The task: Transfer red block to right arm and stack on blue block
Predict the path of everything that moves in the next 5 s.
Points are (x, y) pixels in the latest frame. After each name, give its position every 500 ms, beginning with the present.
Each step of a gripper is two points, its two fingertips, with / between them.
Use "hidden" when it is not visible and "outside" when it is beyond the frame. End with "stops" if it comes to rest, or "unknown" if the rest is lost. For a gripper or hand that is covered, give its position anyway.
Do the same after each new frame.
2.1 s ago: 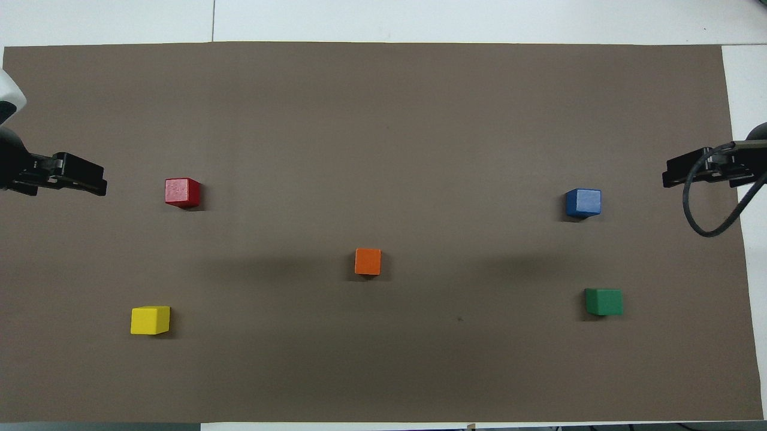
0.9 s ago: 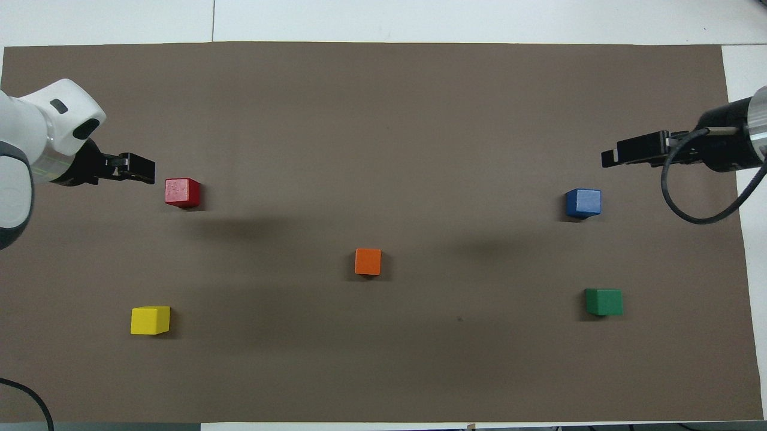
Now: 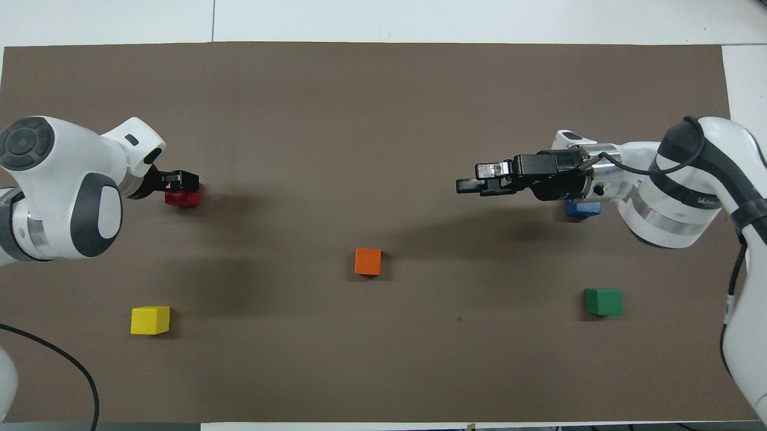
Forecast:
red block: (182, 192) (182, 192) (178, 194) (215, 219) (276, 227) (322, 210) (366, 208) (375, 202) (384, 197) (385, 189) (387, 183)
robot's left gripper: (190, 184)/(147, 186) (201, 188)/(165, 190) (192, 187)/(168, 194) (213, 203)/(190, 223) (305, 213)/(294, 249) (321, 181)/(322, 218) (370, 188)/(379, 223) (377, 181)/(387, 216) (388, 176)/(396, 209) (391, 167)/(399, 200) (368, 138)/(384, 198)
robot's right gripper: (456, 186)/(474, 172) (405, 199)/(443, 182) (377, 199)/(416, 184) (374, 197)/(413, 183) (372, 197)/(409, 182) (371, 194)/(406, 179) (369, 195)/(402, 180) (369, 194)/(402, 179) (367, 188)/(389, 176) (369, 178)/(388, 169) (368, 175)/(384, 163)

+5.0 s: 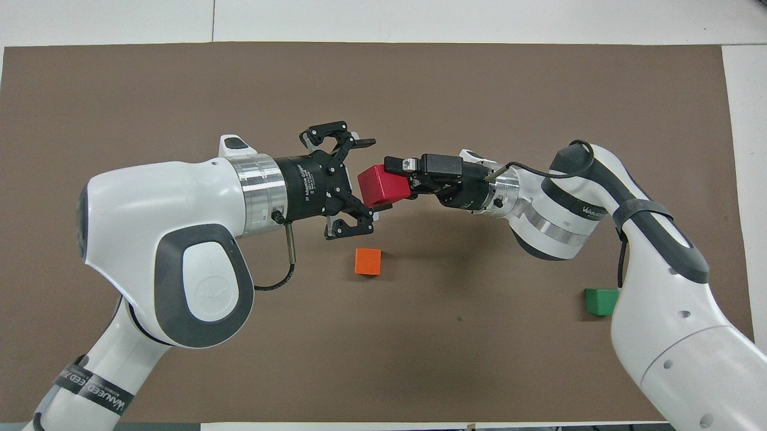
red block: (383, 184) (426, 160) (531, 160) (615, 174) (665, 187) (635, 187) (611, 184) (600, 189) (597, 194) stops
robot's left gripper: (372, 141)/(387, 200) (302, 123)/(315, 184) (243, 132)/(240, 189) (197, 157)/(159, 196) (157, 182)/(101, 202) (126, 201)/(62, 215) (135, 198)/(71, 210) (123, 196)/(58, 206) (114, 180)/(49, 190) (114, 175)/(49, 184) (113, 174)/(49, 183)
robot's right gripper: (367, 175)/(384, 164) (417, 156)/(419, 133) (536, 153)/(523, 135) (648, 166)/(618, 158) (681, 174)/(646, 171) (648, 178)/(617, 175) (626, 173)/(597, 171) (614, 178)/(586, 176) (613, 184)/(585, 182) stops

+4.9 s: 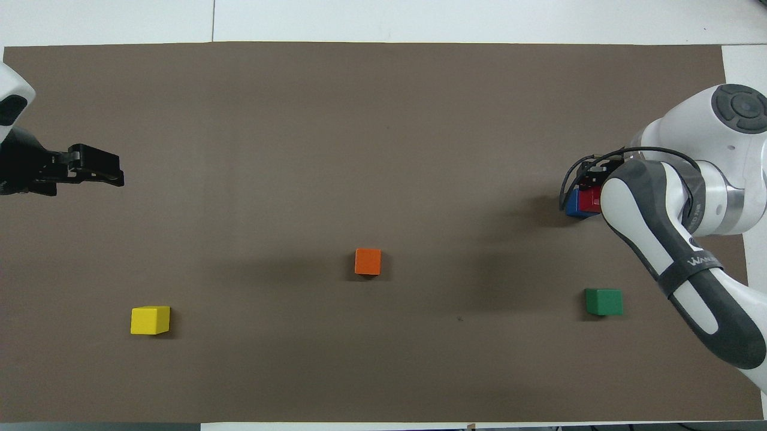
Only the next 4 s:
robot's right gripper: (611, 188)/(583, 185) (610, 188)/(583, 186) (611, 189)/(582, 186) (614, 191)/(578, 187) (633, 177)/(584, 172) (687, 179)/(627, 177) (720, 182)/(656, 183) stops

